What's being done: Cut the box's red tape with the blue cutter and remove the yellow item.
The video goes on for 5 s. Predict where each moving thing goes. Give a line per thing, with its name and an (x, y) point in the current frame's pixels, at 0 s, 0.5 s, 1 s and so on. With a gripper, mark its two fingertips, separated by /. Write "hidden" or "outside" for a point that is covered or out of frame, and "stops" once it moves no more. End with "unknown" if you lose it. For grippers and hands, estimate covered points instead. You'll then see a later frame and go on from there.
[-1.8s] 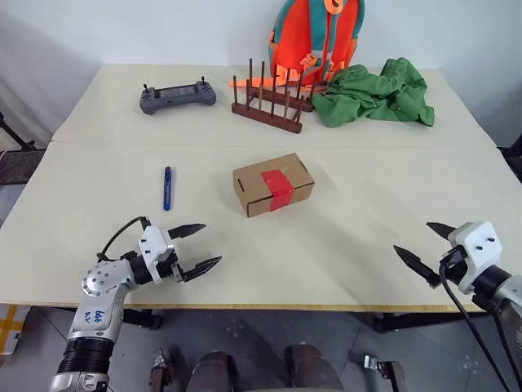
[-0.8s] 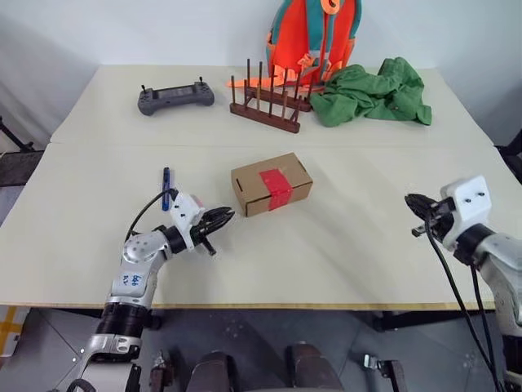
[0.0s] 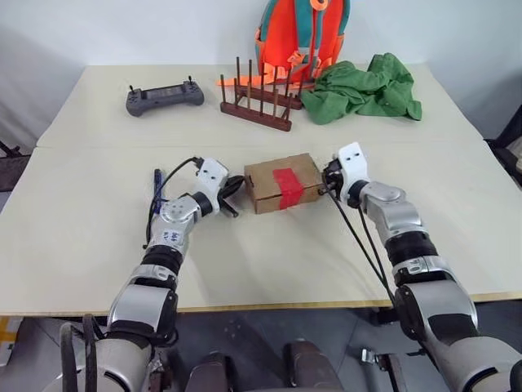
cardboard box with red tape: (283, 183) (304, 228) (315, 230) (310, 229) (314, 227) (317, 224) (328, 226) (338, 233) (343, 231) stops
blue cutter: (157, 191) (153, 192) (165, 188) (168, 188) (171, 187) (173, 186) (184, 184) stops
left gripper: (244, 176)/(245, 179) (280, 215)/(280, 217) (263, 195)/(263, 198) (268, 217)/(268, 220) (278, 225)/(278, 227) (288, 233)/(288, 235) (254, 202)/(254, 204) (294, 216)/(294, 218) (299, 212)/(299, 214) (295, 206)/(296, 208) (268, 188)/(276, 197)
right gripper: (321, 174)/(324, 171) (303, 171)/(304, 168) (378, 168)/(380, 165) (338, 224)/(339, 220) (339, 200)/(340, 197) (340, 177)/(341, 174) (407, 212)/(409, 209) (374, 261)/(374, 258) (376, 262)/(377, 260) (388, 263)/(389, 261) (408, 241)/(421, 233)

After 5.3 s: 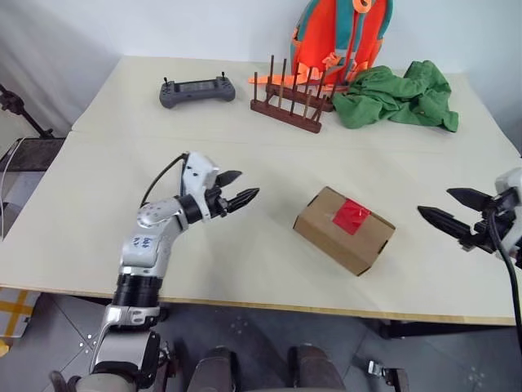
left gripper: (242, 172)/(260, 189) (181, 174)/(213, 183) (139, 182)/(180, 180) (157, 185)/(197, 184) (164, 187)/(201, 186) (168, 188)/(200, 188) (170, 191)/(190, 191) (172, 194)/(180, 196) (169, 194)/(179, 195) (164, 192)/(187, 192) (154, 192)/(187, 189)
right gripper: (417, 207)/(446, 190) (389, 195)/(419, 170) (372, 188)/(397, 160) (364, 194)/(389, 166) (365, 192)/(391, 165) (365, 192)/(391, 165) (365, 191)/(391, 163) (364, 190)/(388, 159) stops

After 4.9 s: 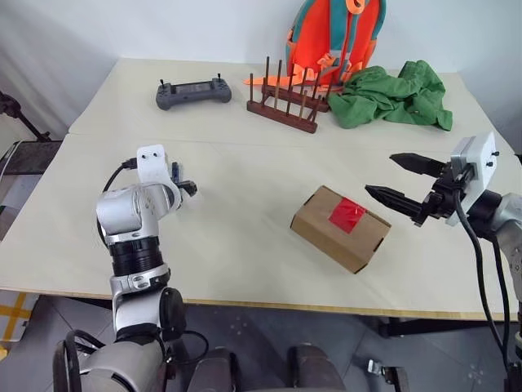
blue cutter: (175, 184) (173, 183) (169, 181) (166, 179) (183, 184) (229, 193) (232, 248) (231, 257) (240, 265) (243, 274) (241, 275)
left gripper: (157, 191)/(189, 189) (152, 193)/(177, 192) (160, 195)/(167, 197) (160, 194)/(167, 195) (171, 197)/(178, 200) (212, 201)/(214, 208) (215, 243)/(214, 251) (214, 250)/(212, 257) (221, 259)/(218, 265) (223, 269)/(222, 275) (223, 269)/(221, 276)
right gripper: (365, 186)/(389, 156) (365, 185)/(389, 155) (365, 185)/(389, 154) (365, 183)/(390, 154) (362, 183)/(387, 150) (324, 201)/(343, 157) (297, 236)/(305, 207) (268, 258)/(270, 254) (257, 278)/(258, 275) (263, 284)/(264, 281) (261, 277)/(262, 273)

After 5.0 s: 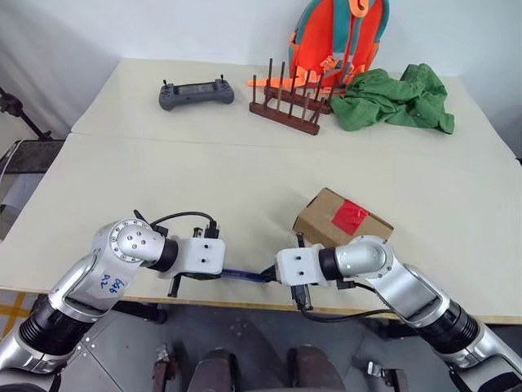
cardboard box with red tape: (343, 231) (341, 232) (341, 232) (343, 232) (349, 234) (353, 233) stops
blue cutter: (241, 275) (241, 276) (239, 275) (242, 239) (269, 179) (278, 169) (276, 164) (279, 164) (282, 164) (294, 153) (307, 138)
left gripper: (223, 269)/(221, 276) (223, 270)/(220, 277) (223, 269)/(220, 276) (224, 237)/(225, 244) (250, 181)/(252, 189) (262, 172)/(265, 180) (264, 165)/(267, 173) (267, 164)/(270, 172) (270, 163)/(272, 171) (256, 171)/(264, 184) (239, 182)/(253, 199)
right gripper: (261, 277)/(262, 273) (253, 276)/(254, 273) (236, 273)/(237, 269) (274, 244)/(282, 216) (300, 196)/(319, 163) (297, 168)/(320, 152) (286, 170)/(304, 157) (280, 168)/(293, 158) (274, 167)/(282, 160) (295, 153)/(298, 148) (314, 138)/(317, 134)

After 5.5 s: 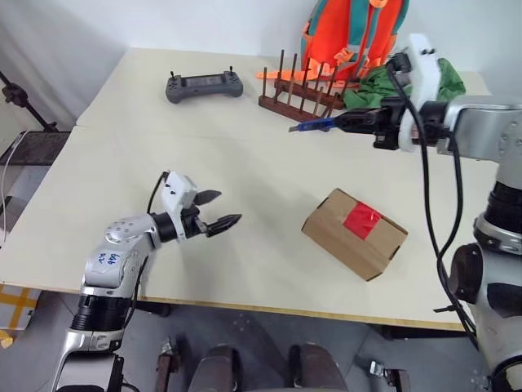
cardboard box with red tape: (355, 234) (358, 234) (363, 235) (367, 236) stops
blue cutter: (321, 124) (371, 130) (397, 135) (406, 156) (407, 176) (406, 188) (404, 198) (403, 196) (402, 195) (401, 197) (399, 194)
left gripper: (222, 193)/(242, 215) (299, 188)/(316, 222) (336, 195)/(339, 205) (347, 206)/(347, 210) (347, 212)/(347, 215) stops
right gripper: (334, 123)/(336, 119) (386, 132)/(389, 127) (413, 140)/(416, 135) (420, 161)/(424, 155) (418, 180)/(423, 175) (419, 193)/(424, 186) (417, 201)/(421, 195) (414, 199)/(418, 194) stops

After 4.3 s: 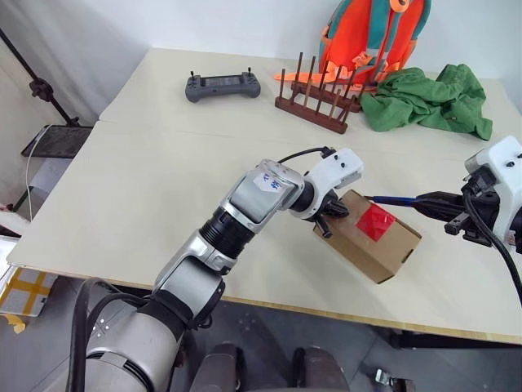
cardboard box with red tape: (367, 236) (367, 236) (367, 236) (368, 236) (369, 236) (369, 237) (369, 239) (373, 241) stops
blue cutter: (400, 202) (402, 191) (395, 198) (399, 198) (401, 196) (401, 200) (406, 206) (413, 209) (420, 215) stops
left gripper: (348, 212)/(347, 215) (347, 212)/(347, 215) (348, 212)/(347, 215) (348, 212)/(347, 215) (347, 212)/(347, 215) (347, 213)/(347, 216) (349, 214)/(348, 217) (356, 215)/(355, 218) (361, 217)/(360, 220) stops
right gripper: (412, 205)/(416, 198) (415, 194)/(419, 188) (409, 201)/(413, 194) (413, 201)/(417, 196) (414, 199)/(418, 193) (414, 204)/(418, 198) (419, 209)/(423, 203) (425, 212)/(429, 205) (434, 218)/(439, 212) (436, 222)/(442, 216) (432, 223)/(439, 216)

